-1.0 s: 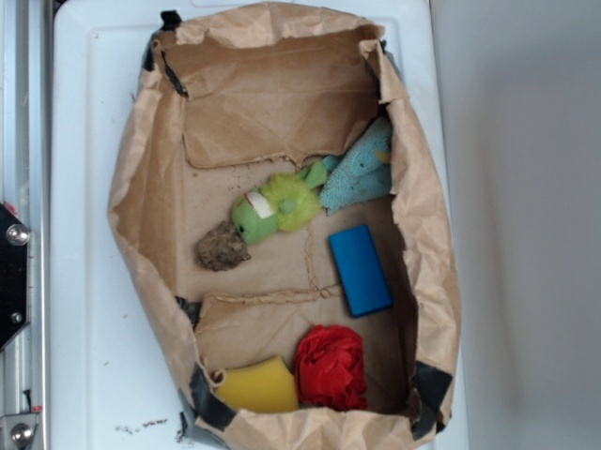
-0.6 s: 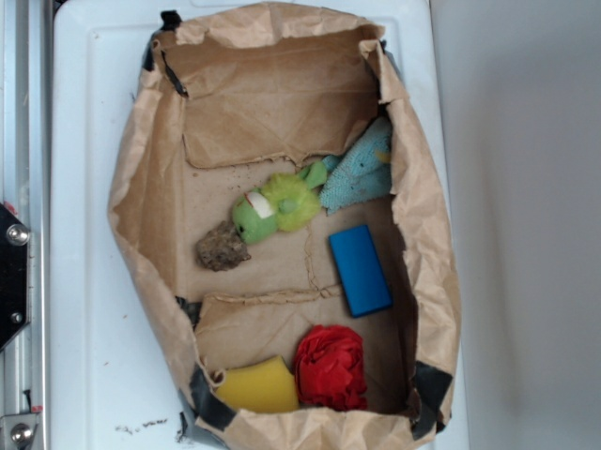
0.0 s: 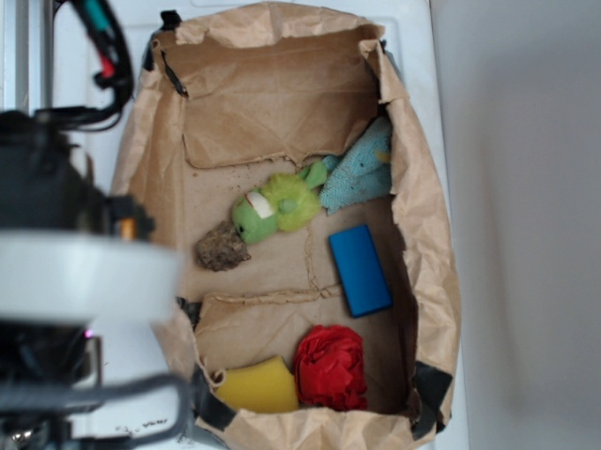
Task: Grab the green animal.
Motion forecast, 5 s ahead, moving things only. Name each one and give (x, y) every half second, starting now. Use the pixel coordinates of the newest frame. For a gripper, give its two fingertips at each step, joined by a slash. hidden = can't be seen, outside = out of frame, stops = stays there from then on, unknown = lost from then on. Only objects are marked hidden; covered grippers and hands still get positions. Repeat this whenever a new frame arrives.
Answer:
black robot gripper: (80, 361)/(80, 216) (203, 306)/(200, 173) (273, 272)/(262, 150) (273, 271)/(262, 150) (282, 266)/(269, 150) (303, 260)/(288, 153) (308, 247)/(286, 145) (308, 241)/(286, 146) (304, 235)/(284, 150) (297, 237)/(280, 167) (291, 222)/(282, 185)

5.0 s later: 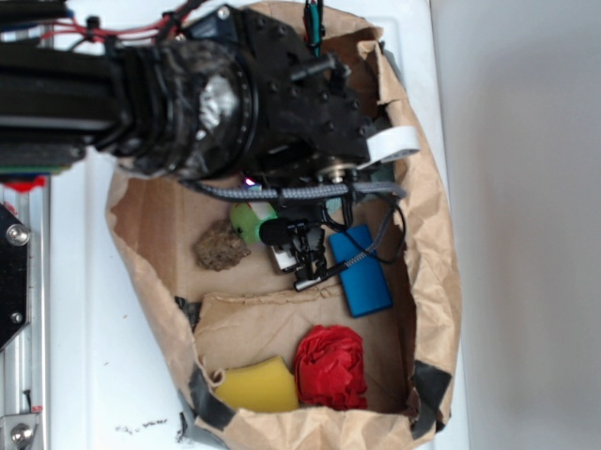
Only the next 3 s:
green plush animal: (276, 203) (275, 199) (271, 182) (255, 153) hidden hidden hidden
black robot gripper: (291, 222)/(282, 185) (289, 214)/(281, 182) (283, 198)/(277, 165) (264, 174)/(259, 138) (289, 217)/(286, 176) (326, 278)/(324, 230) (347, 314)/(347, 262)

